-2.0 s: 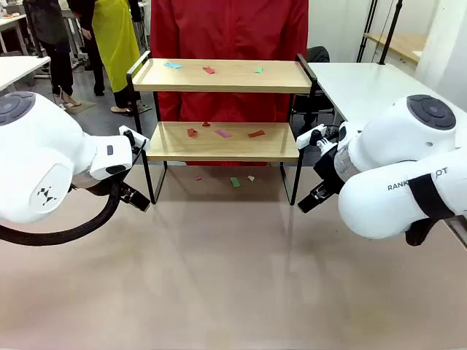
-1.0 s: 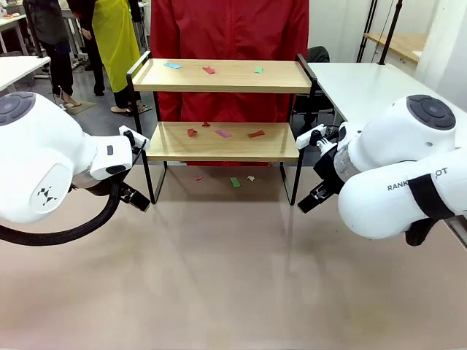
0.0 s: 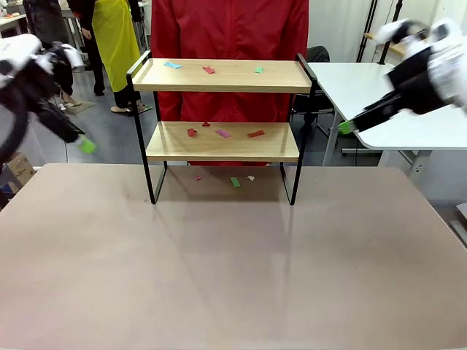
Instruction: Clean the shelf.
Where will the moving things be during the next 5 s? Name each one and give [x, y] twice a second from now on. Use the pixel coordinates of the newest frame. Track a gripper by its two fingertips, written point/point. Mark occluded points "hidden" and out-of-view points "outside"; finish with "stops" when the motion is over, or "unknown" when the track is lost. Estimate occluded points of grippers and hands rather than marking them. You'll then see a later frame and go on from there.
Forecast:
robot's left gripper: [96, 153]/[86, 139] [46, 158]/[53, 143] [46, 160]/[55, 146] [44, 154]/[55, 143] [38, 147]/[59, 138] [30, 148]/[50, 134] [35, 148]/[51, 133] stops
robot's right gripper: [362, 118]/[339, 132] [446, 120]/[437, 136] [458, 132]/[450, 147] [463, 127]/[456, 139] [458, 125]/[459, 138] [448, 130]/[450, 143] stops

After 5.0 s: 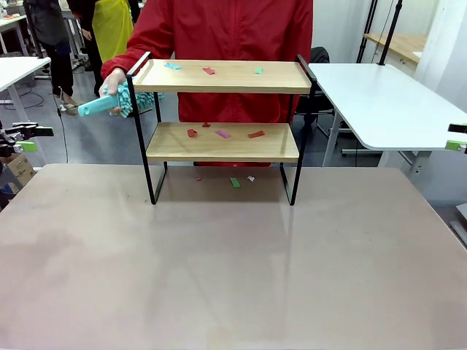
turquoise microfiber duster: [128, 99] [130, 97] [130, 96] [128, 94] [125, 92] stops
robot's left gripper: [37, 148]/[53, 133] [37, 148]/[53, 133] [36, 148]/[53, 133] [21, 96]/[30, 85] [27, 51]/[18, 43] [57, 61]/[37, 55] [78, 75]/[56, 68] [84, 74]/[59, 66] [97, 96]/[65, 84] [106, 119]/[74, 109] [98, 117]/[95, 116]

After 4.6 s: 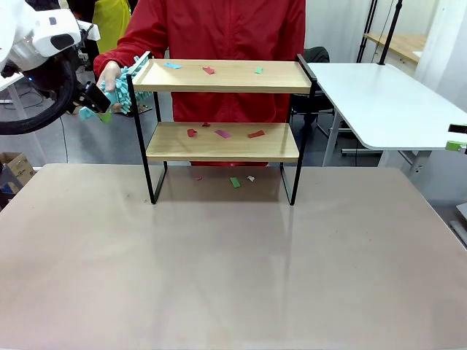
turquoise microfiber duster: [123, 90] [123, 89] [123, 88] [123, 87] [121, 88] [110, 93] [94, 100] [75, 118] [53, 155] [31, 192] [35, 203]
robot's left gripper: [107, 121]/[75, 111] [101, 115]/[92, 113] [103, 115]/[96, 114] [98, 113]/[93, 113] [97, 115]/[92, 114] [98, 115]/[93, 114] [81, 115]/[76, 114] outside outside outside outside

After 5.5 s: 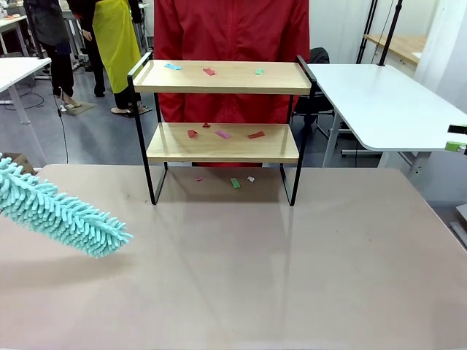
turquoise microfiber duster: [34, 203] [34, 203] [34, 203] [34, 203] [42, 203] [90, 197] [147, 182] [169, 186] [192, 189] [213, 193] [232, 196]
robot's left gripper: outside outside outside outside outside outside [48, 183]/[50, 178] [118, 202]/[117, 198] [127, 204]/[126, 200] [145, 208]/[143, 204] [184, 215]/[180, 212]

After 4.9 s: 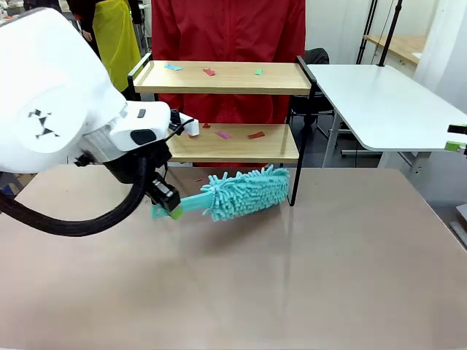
turquoise microfiber duster: [230, 197] [240, 190] [248, 187] [255, 188] [260, 183] [263, 180] [273, 184] [263, 187] [252, 189] [230, 191] [198, 191]
robot's left gripper: [176, 215]/[172, 212] [207, 214]/[203, 213] [227, 213]/[222, 211] [232, 216]/[227, 215] [250, 212]/[245, 212] [257, 206]/[252, 206] [272, 222]/[267, 222] [274, 233]/[269, 233] [261, 230]/[256, 230] [227, 229]/[222, 229] [196, 229]/[191, 230]

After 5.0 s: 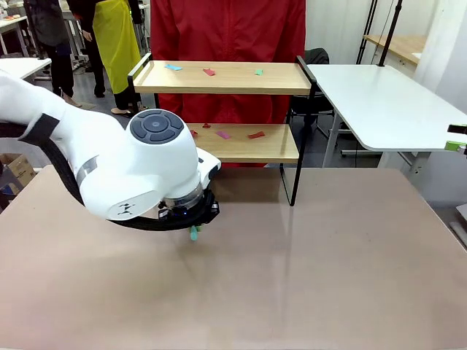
turquoise microfiber duster: [198, 191] [166, 191] [166, 189] [169, 186] [177, 185] [193, 186] [201, 188] [202, 193] [203, 197] [189, 196] [135, 193]
robot's left gripper: [196, 229]/[191, 230] [163, 230]/[158, 231] [166, 226]/[160, 227] [166, 224]/[160, 224] [173, 218]/[167, 218] [181, 216]/[175, 215] [165, 208]/[160, 207] [145, 212]/[143, 210] [133, 216]/[132, 214] [125, 213]/[124, 211] [33, 185]/[35, 182]

